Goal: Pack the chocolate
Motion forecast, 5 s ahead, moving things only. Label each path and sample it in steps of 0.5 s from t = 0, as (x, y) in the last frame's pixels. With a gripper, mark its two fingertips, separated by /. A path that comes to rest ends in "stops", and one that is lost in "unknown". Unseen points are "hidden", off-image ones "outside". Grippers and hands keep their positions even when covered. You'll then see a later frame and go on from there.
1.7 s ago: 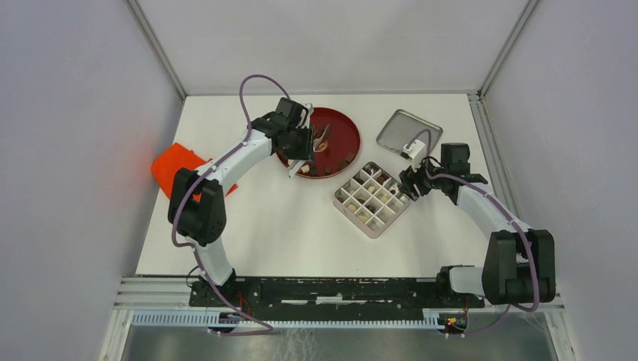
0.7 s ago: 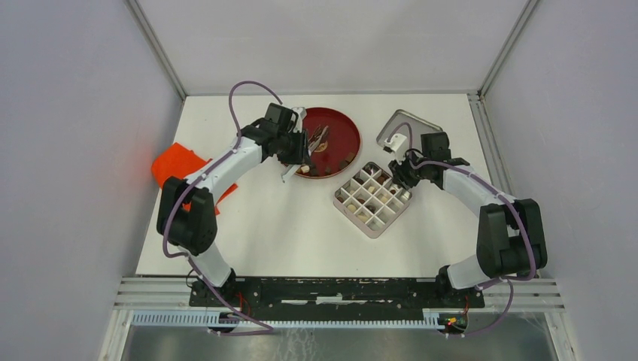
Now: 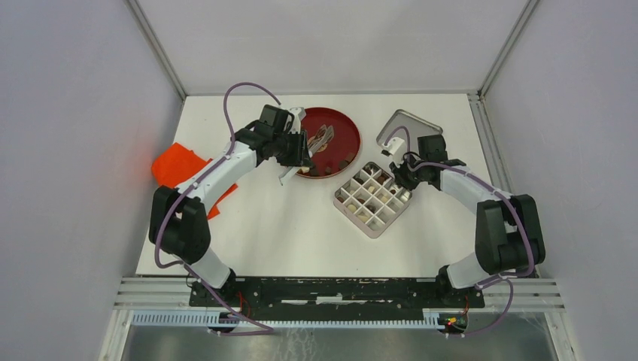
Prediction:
metal tongs with white handle: (306, 155) (306, 155) (312, 158) (320, 164) (331, 181) (334, 216) (342, 232) (344, 234) stops
compartmented chocolate tin: (373, 199) (375, 201) (379, 201) (383, 201) (385, 200) stops
brown oval chocolate: (327, 131) (330, 130) (338, 132) (350, 138) (366, 155) (374, 189) (382, 208) (382, 212) (383, 216) stops
robot's left gripper: (304, 164)/(311, 165) (304, 164)/(311, 165) (307, 167)/(313, 168) (317, 172)/(323, 173) (330, 190)/(336, 193) (330, 226)/(335, 230) (336, 239)/(342, 244) (339, 243)/(345, 248) stops
robot's right gripper: (396, 181)/(396, 180) (398, 180)/(398, 180) (402, 182)/(402, 182) (407, 182)/(407, 182) (409, 182)/(409, 182) stops

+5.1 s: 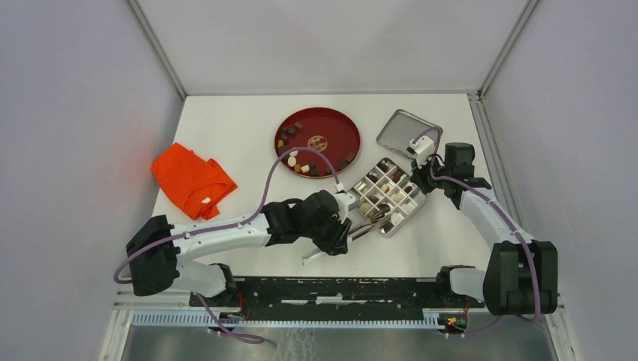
metal tongs with white handle: (346, 237) (346, 237) (344, 237) (343, 237) (344, 224) (313, 184) (290, 170) stops
compartmented chocolate tin: (388, 197) (388, 197) (387, 197) (387, 197) (385, 199) (382, 203) (381, 206) stops
brown oval chocolate: (383, 217) (384, 217) (384, 223) (385, 228) (382, 231) (382, 235) stops
robot's left gripper: (341, 245)/(346, 250) (341, 244)/(347, 249) (341, 243)/(347, 249) (340, 243)/(347, 249) (341, 233)/(348, 239) (311, 188)/(319, 190) (285, 179)/(292, 181) stops

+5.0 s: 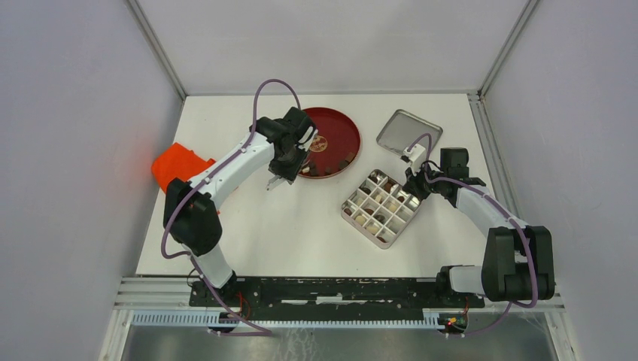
metal tongs with white handle: (289, 170) (288, 171) (289, 172) (289, 173) (290, 169) (290, 166) (296, 173) (314, 195) (333, 218) (347, 236) (354, 241)
white chocolate piece: (305, 169) (305, 169) (304, 167) hidden hidden hidden (316, 154) (343, 176) (370, 197) (388, 217) (390, 226)
robot's left gripper: (283, 178)/(291, 182) (282, 181)/(290, 185) (282, 183)/(290, 187) (282, 184)/(289, 188) (284, 180)/(290, 183) (284, 176)/(291, 179) (287, 167)/(294, 169) (299, 181)/(306, 183) (327, 225)/(332, 229) (346, 244)/(351, 249) (352, 247)/(357, 252)

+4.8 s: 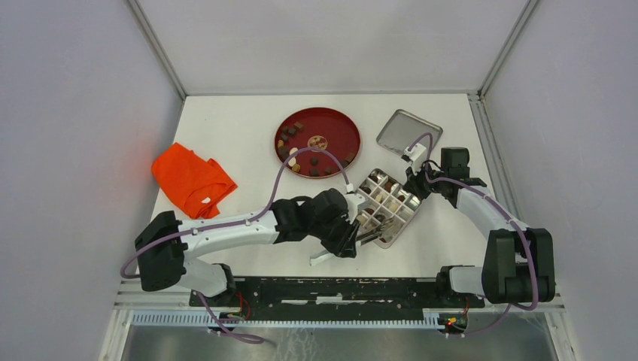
metal tongs with white handle: (352, 242) (357, 239) (359, 237) (359, 233) (342, 215) (312, 187) (294, 169) stops
robot's left gripper: (350, 250)/(355, 254) (355, 244)/(360, 248) (356, 243)/(362, 247) (355, 243)/(361, 248) (348, 226)/(354, 230) (299, 176)/(306, 178) (291, 175)/(298, 178) stops

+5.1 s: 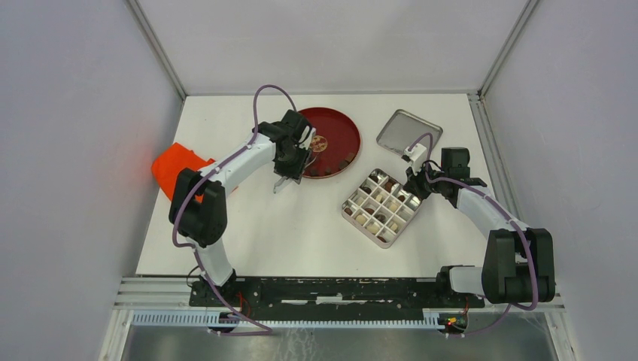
metal tongs with white handle: (294, 172) (292, 173) (292, 171) (293, 167) (293, 164) (299, 167) (316, 180) (345, 210) (361, 222) (367, 223) (370, 224)
dark chocolate piece: (309, 159) (306, 158) (306, 157) (307, 154) (309, 148) (322, 148) (348, 159) (385, 190) (399, 203) (403, 205) (405, 207)
robot's left gripper: (290, 179)/(299, 182) (287, 180)/(295, 183) (287, 178)/(295, 181) (288, 177)/(296, 180) (287, 173)/(296, 175) (295, 168)/(303, 170) (311, 183)/(318, 185) (342, 224)/(347, 227) (354, 234)/(361, 237) (361, 231)/(367, 235) (364, 232)/(370, 236)

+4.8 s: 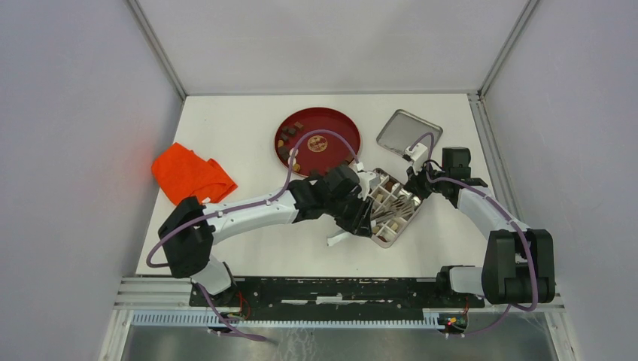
metal tongs with white handle: (370, 223) (369, 224) (368, 224) (368, 224) (348, 206) (317, 180) (309, 178) stops
robot's left gripper: (365, 230)/(371, 235) (364, 231)/(371, 235) (363, 232)/(370, 237) (363, 232)/(371, 236) (361, 225)/(367, 229) (303, 184)/(310, 185) (296, 181)/(303, 182) (299, 184)/(306, 186) stops

